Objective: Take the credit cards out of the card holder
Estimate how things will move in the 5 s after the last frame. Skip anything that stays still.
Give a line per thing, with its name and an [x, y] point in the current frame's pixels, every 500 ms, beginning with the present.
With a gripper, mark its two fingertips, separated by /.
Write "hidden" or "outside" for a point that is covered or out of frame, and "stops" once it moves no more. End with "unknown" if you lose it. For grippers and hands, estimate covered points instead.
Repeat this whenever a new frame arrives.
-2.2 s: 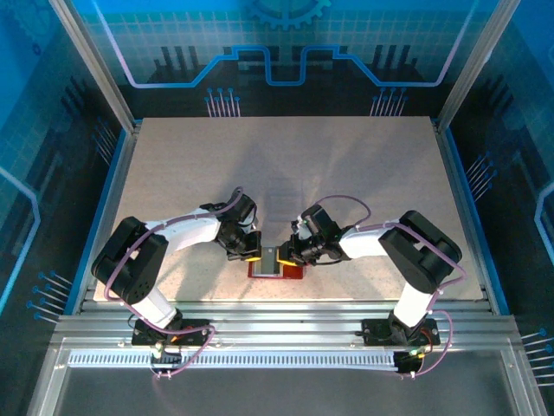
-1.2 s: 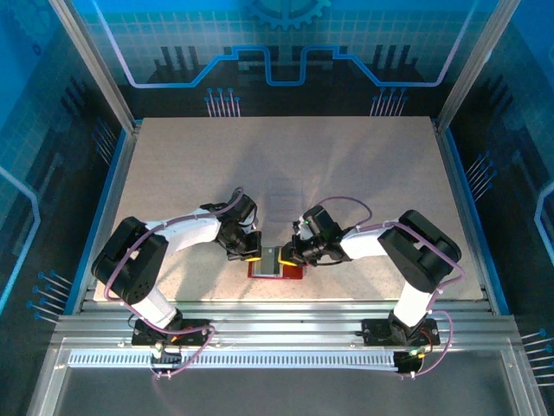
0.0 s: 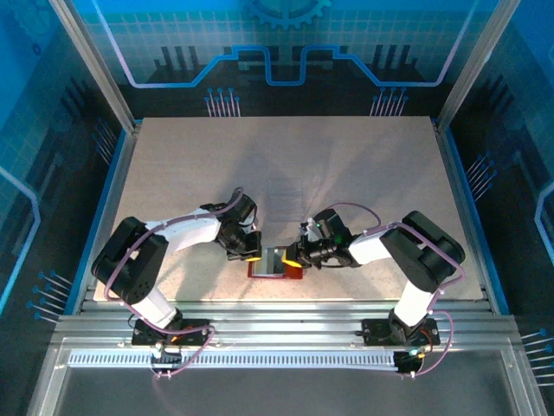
black credit card: [275, 261] [281, 258] [291, 251] [302, 240] [305, 234] [293, 213] [287, 198] [287, 202] [287, 204] stops
robot's left gripper: [258, 258]/[258, 258] [258, 258]/[258, 258] [258, 258]/[259, 258] [259, 251]/[263, 250] [250, 246]/[255, 244] [239, 251]/[244, 249] [236, 252]/[241, 250] [236, 253]/[241, 250] [236, 252]/[240, 250] [235, 256]/[239, 254] [234, 256]/[239, 254]
robot's right gripper: [283, 259]/[285, 260] [288, 257]/[288, 257] [297, 249]/[297, 249] [304, 230]/[304, 230] [310, 237]/[310, 237] [295, 211]/[295, 211] [288, 196]/[288, 196] [287, 199]/[287, 199] [286, 202]/[286, 202] [287, 208]/[287, 207] [286, 206]/[286, 202]

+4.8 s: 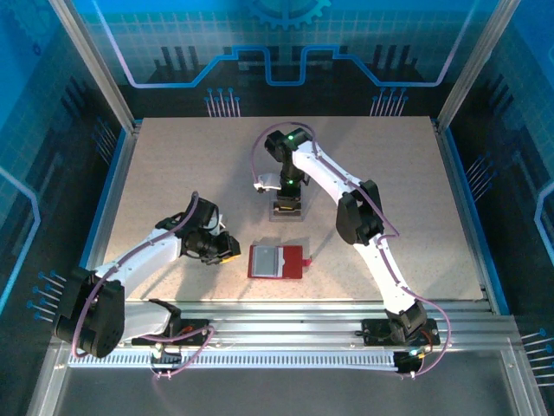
robot's left gripper: [234, 256]/[239, 254] [234, 256]/[239, 254] [238, 253]/[242, 251] [244, 250]/[247, 248] [247, 250]/[249, 248] [251, 257]/[251, 257] [250, 262]/[250, 262] [250, 262]/[250, 262] [250, 262]/[250, 262] [250, 262]/[250, 262] [256, 256]/[256, 256]
robot's right gripper: [286, 207]/[286, 204] [285, 201]/[286, 197] [287, 196]/[289, 192] [284, 212]/[287, 210] [275, 252]/[279, 251] [265, 258]/[268, 258] [261, 260]/[264, 261] [259, 262]/[264, 263] [262, 264]/[268, 264] stops

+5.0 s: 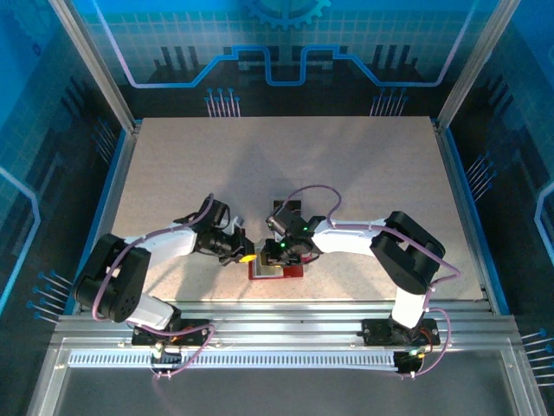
robot's right gripper: [265, 264]/[271, 264] [265, 263]/[272, 264] [267, 262]/[278, 263] [269, 261]/[283, 261] [273, 258]/[288, 258] [284, 256]/[295, 256] [295, 260]/[295, 260] [295, 262]/[302, 262] [291, 253]/[298, 254] [278, 254]/[282, 256] [274, 257]/[278, 258]

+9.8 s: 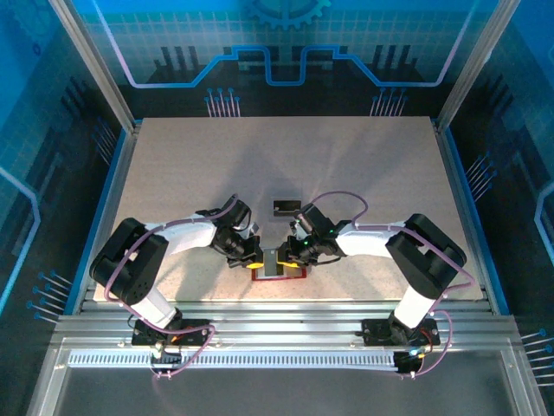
black credit card: [274, 263] [273, 263] [273, 263] [273, 263] [274, 262] [281, 261] [288, 262] [287, 261] [287, 261] [291, 250] [293, 235]
robot's left gripper: [262, 265]/[262, 265] [262, 265]/[262, 265] [262, 265]/[262, 265] [262, 265]/[262, 265] [262, 265]/[262, 265] [262, 265]/[262, 265] [262, 265]/[262, 265] [262, 265]/[262, 265] [262, 265]/[262, 265] [260, 258]/[261, 258] [256, 251]/[257, 251]
robot's right gripper: [279, 261]/[284, 263] [278, 262]/[283, 263] [277, 261]/[282, 263] [279, 262]/[281, 263] [281, 262]/[281, 262] [290, 260]/[290, 260] [297, 262]/[297, 262] [291, 259]/[293, 260] [291, 260]/[292, 261] [295, 254]/[296, 254] [305, 241]/[306, 240]

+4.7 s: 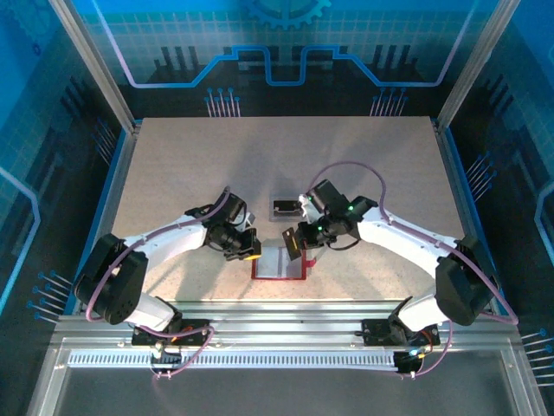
black credit card: [292, 244] [293, 230] [295, 216] [293, 206] [287, 203] stops
robot's left gripper: [259, 255]/[260, 255] [254, 253]/[255, 252] [248, 252]/[250, 251] [247, 253]/[249, 252] [246, 253]/[248, 252] [245, 254]/[246, 253] [245, 254]/[246, 253] [245, 253]/[246, 252] [247, 253]/[249, 252] [250, 252]/[252, 251] [254, 253]/[254, 253]
robot's right gripper: [297, 244]/[298, 244] [303, 244]/[304, 244] [295, 224]/[295, 224] [292, 204]/[292, 204] [290, 200]/[290, 200] [291, 206]/[291, 206] [291, 208]/[291, 205] [290, 206]/[290, 201] [287, 208]/[291, 203] [280, 223]/[283, 222] [272, 242]/[273, 243]

